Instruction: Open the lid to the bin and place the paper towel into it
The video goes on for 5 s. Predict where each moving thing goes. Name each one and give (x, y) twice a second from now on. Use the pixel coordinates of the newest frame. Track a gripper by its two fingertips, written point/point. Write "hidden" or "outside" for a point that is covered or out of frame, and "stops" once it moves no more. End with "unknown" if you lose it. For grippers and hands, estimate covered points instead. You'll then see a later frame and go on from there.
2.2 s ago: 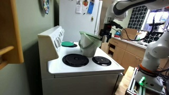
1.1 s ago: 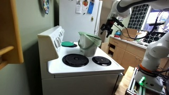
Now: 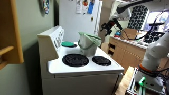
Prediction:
green bin lid: (90, 35) (90, 35) (90, 35) (90, 35) (90, 35) (90, 35) (90, 35) (90, 35) (90, 34) (90, 33) (90, 30)
gripper: (105, 36)/(101, 32) (104, 37)/(100, 32) (102, 37)/(99, 32) (102, 38)/(98, 32) (102, 40)/(98, 35) (100, 40)/(97, 34) (99, 40)/(96, 34) (98, 40)/(95, 33) (97, 39)/(95, 32) (97, 34)/(95, 27) (95, 28)/(93, 21)

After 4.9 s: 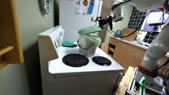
green bin lid: (90, 30) (90, 29) (88, 26) (86, 24) (85, 23) (84, 29) (81, 42) (82, 44) stops
gripper: (96, 29)/(94, 22) (93, 27)/(91, 19) (89, 21)/(88, 12) (86, 16)/(85, 7) (84, 14)/(83, 4) (84, 17)/(82, 8) (85, 21)/(82, 12) (88, 24)/(85, 17) (96, 30)/(92, 26) (98, 31)/(93, 28) (99, 37)/(93, 35)

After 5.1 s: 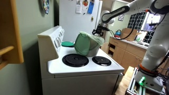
white paper towel: hidden hidden hidden hidden hidden (92, 36) (91, 29) (90, 31) (90, 34) hidden hidden
gripper: (99, 38)/(93, 37) (97, 41)/(91, 39) (95, 44)/(90, 43) (93, 46)/(90, 45) (91, 44)/(90, 44) (93, 36)/(93, 36) (92, 27)/(92, 27) (92, 28)/(92, 28) (90, 34)/(90, 34) (88, 38)/(87, 38) (90, 36)/(86, 35)

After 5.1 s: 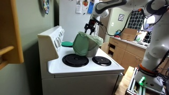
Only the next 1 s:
gripper: (90, 35)/(86, 33) (93, 27)/(88, 23) (96, 24)/(91, 20)

